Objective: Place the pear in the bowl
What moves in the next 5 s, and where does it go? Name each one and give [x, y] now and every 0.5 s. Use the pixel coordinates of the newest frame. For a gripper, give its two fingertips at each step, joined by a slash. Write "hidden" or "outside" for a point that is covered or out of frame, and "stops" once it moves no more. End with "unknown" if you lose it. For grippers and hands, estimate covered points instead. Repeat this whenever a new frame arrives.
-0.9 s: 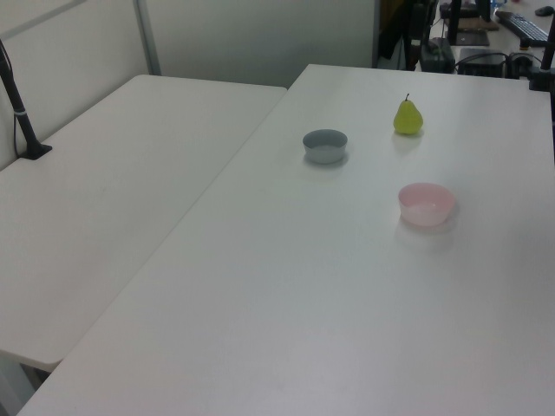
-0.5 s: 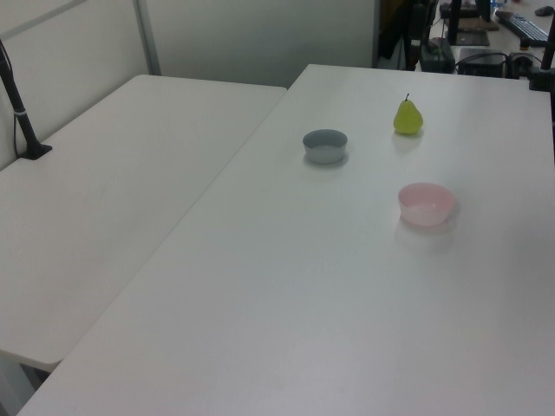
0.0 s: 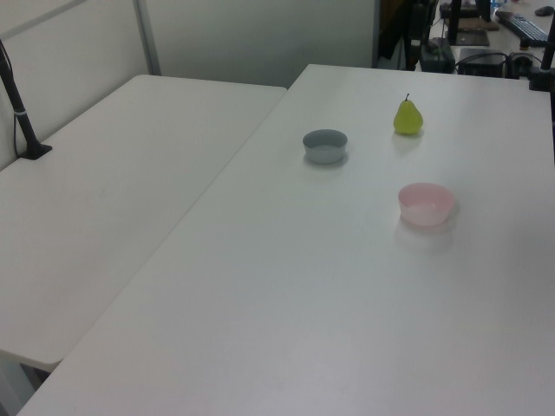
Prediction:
green pear: [408, 118] [408, 118] [408, 118] [408, 118] [408, 118] [407, 118] [408, 113] [413, 92] [411, 69] [397, 63] [406, 50]
gripper: [422, 45]/[414, 58] [423, 44]/[416, 56] [430, 33]/[438, 47] [423, 38]/[429, 54] [420, 72]/[422, 89] [413, 103]/[413, 121] [408, 114]/[409, 128] [416, 89]/[417, 102] [416, 64]/[413, 74] [403, 66]/[392, 75] [412, 52]/[404, 61]

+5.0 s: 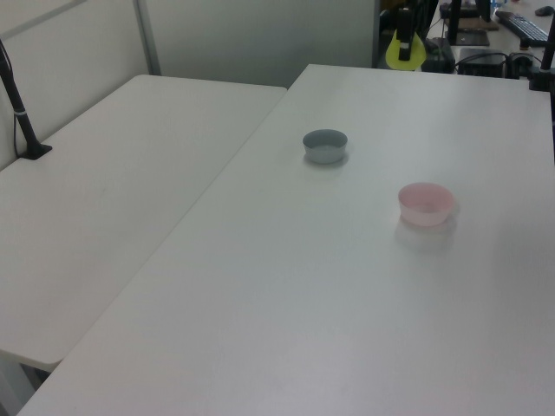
green pear: [406, 50] [421, 50] [428, 102] [427, 151] [424, 184] [423, 194] stops
gripper: [412, 52]/[403, 61] [426, 53]/[420, 62] [435, 97]/[433, 109] [434, 151]/[434, 165] [426, 184]/[426, 200] [426, 187]/[426, 205] [424, 172]/[423, 192] [435, 89]/[432, 105] [445, 45]/[438, 59] [426, 36]/[417, 50] [419, 39]/[411, 53]

